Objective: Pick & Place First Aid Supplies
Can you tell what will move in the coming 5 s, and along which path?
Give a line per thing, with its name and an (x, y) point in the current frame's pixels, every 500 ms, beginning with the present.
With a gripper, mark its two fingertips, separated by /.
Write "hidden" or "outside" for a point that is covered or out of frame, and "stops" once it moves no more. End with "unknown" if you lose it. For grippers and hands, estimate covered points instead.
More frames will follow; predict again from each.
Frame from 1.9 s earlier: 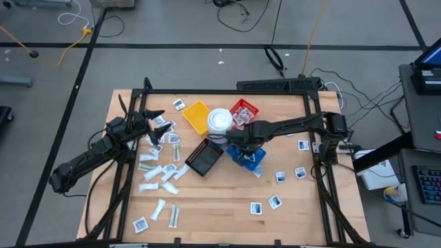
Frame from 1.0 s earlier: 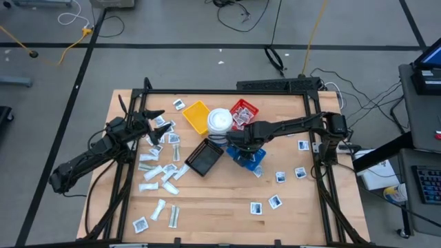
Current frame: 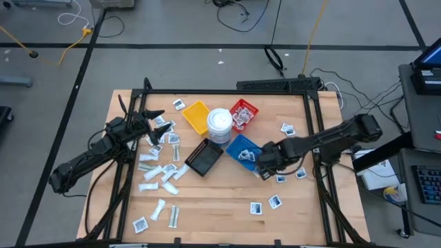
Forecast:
white and blue wipe packet: (280, 177) hidden hidden hidden hidden hidden hidden hidden hidden hidden (247, 155)
robot's right gripper: (271, 166)/(276, 163) (283, 172)/(288, 170) (283, 177)/(286, 175) (281, 179)/(283, 178) (282, 176)/(282, 175) (281, 169)/(281, 169) (270, 160)/(270, 160) (255, 150)/(255, 150) (251, 151)/(251, 151) (249, 154)/(250, 151) (249, 152)/(252, 147)

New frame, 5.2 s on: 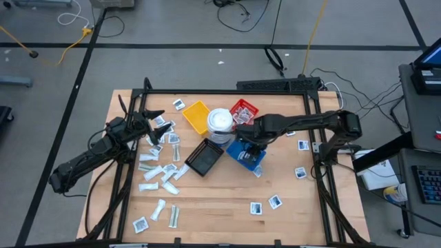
robot's right gripper: (253, 151)/(255, 146) (259, 151)/(261, 146) (273, 140)/(277, 136) (282, 129)/(287, 127) (281, 128)/(286, 127) (283, 129)/(285, 129) (282, 128)/(283, 127) (278, 122)/(283, 121) (285, 124)/(289, 123) stops

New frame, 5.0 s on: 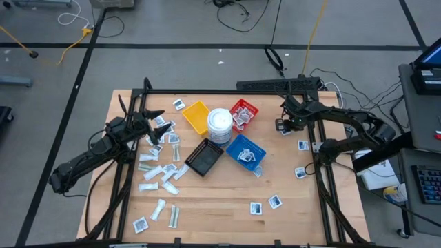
white and blue wipe packet: (285, 130) (286, 126) (287, 123) hidden hidden hidden hidden hidden (247, 154) stops
robot's right gripper: (286, 126)/(289, 125) (287, 125)/(287, 125) (290, 119)/(290, 119) (286, 124)/(286, 124) (273, 140)/(273, 140) (258, 148)/(258, 148) (250, 150)/(250, 150) (247, 150)/(248, 149) (248, 149)/(251, 143) (262, 142)/(265, 137) (268, 131)/(272, 126)

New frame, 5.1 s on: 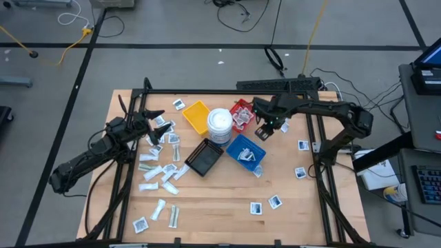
robot's right gripper: (268, 129)/(273, 125) (277, 119)/(282, 117) (280, 118)/(286, 117) (281, 126)/(287, 125) (283, 126)/(283, 126) (285, 121)/(285, 121) (283, 114)/(283, 114) (266, 124)/(266, 124) (254, 143)/(254, 143) (252, 151)/(252, 151) (249, 155)/(251, 151)

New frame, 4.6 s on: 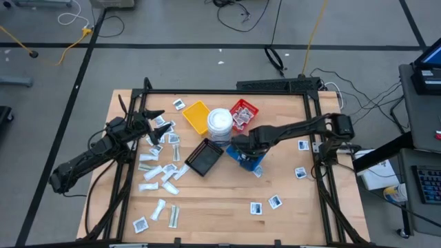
white and blue wipe packet: (303, 145) (303, 145) (303, 145) (303, 145) (303, 145) (303, 145) (303, 145) (302, 145) (301, 144) (299, 143) (296, 141)
robot's right gripper: (251, 153)/(251, 153) (249, 156)/(252, 150) (256, 148)/(259, 142) (264, 142)/(269, 137) (283, 137)/(289, 135) (297, 136)/(304, 134) (298, 140)/(305, 140) (293, 141)/(299, 140) (294, 143)/(294, 143) (291, 139)/(292, 139) (287, 133)/(291, 133)

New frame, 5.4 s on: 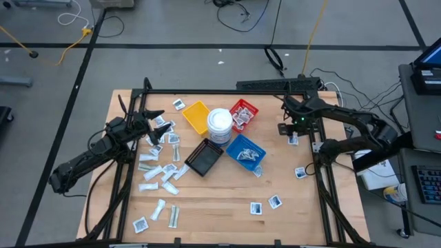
white and blue wipe packet: (293, 139) (293, 139) (293, 139) (293, 132) (293, 123) (295, 121) hidden hidden hidden hidden (249, 155)
robot's right gripper: (290, 134)/(297, 133) (291, 136)/(299, 136) (289, 138)/(296, 137) (292, 134)/(293, 134) (297, 121)/(297, 121) (290, 125)/(290, 125) (278, 146)/(278, 146) (257, 149)/(257, 148) (251, 153)/(251, 153) (250, 155)/(253, 149) (252, 152)/(258, 146)

